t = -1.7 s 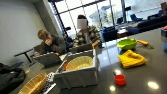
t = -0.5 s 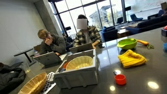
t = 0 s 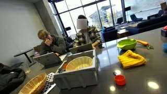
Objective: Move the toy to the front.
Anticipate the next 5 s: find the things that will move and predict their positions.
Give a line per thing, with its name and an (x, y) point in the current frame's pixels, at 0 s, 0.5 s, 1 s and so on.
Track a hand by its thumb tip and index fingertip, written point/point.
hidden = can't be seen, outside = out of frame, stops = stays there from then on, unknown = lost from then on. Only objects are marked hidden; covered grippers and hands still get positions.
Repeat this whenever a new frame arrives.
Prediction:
human hand on the right: (93, 48)/(95, 49) (93, 48)/(95, 49) (93, 48)/(95, 49) (93, 48)/(95, 49) (93, 48)/(95, 49) (93, 48)/(95, 49) (87, 36)/(86, 37) (84, 29)/(81, 30) stops

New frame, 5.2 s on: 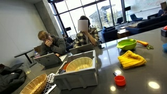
human hand on the right: (84, 31)/(82, 30) (90, 47)/(91, 48) (90, 48)/(89, 49) (90, 48)/(89, 49) (90, 48)/(90, 49) (92, 48)/(94, 49) (90, 48)/(90, 49) stops

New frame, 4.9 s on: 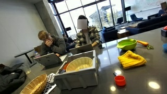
human hand on the right: (90, 48)/(90, 49) (92, 48)/(94, 49) (92, 48)/(94, 49) (90, 47)/(90, 49) (90, 48)/(90, 49) (90, 48)/(90, 49) (90, 48)/(90, 49) (90, 48)/(90, 49) (91, 48)/(92, 49) (92, 48)/(93, 49) (90, 48)/(90, 49)

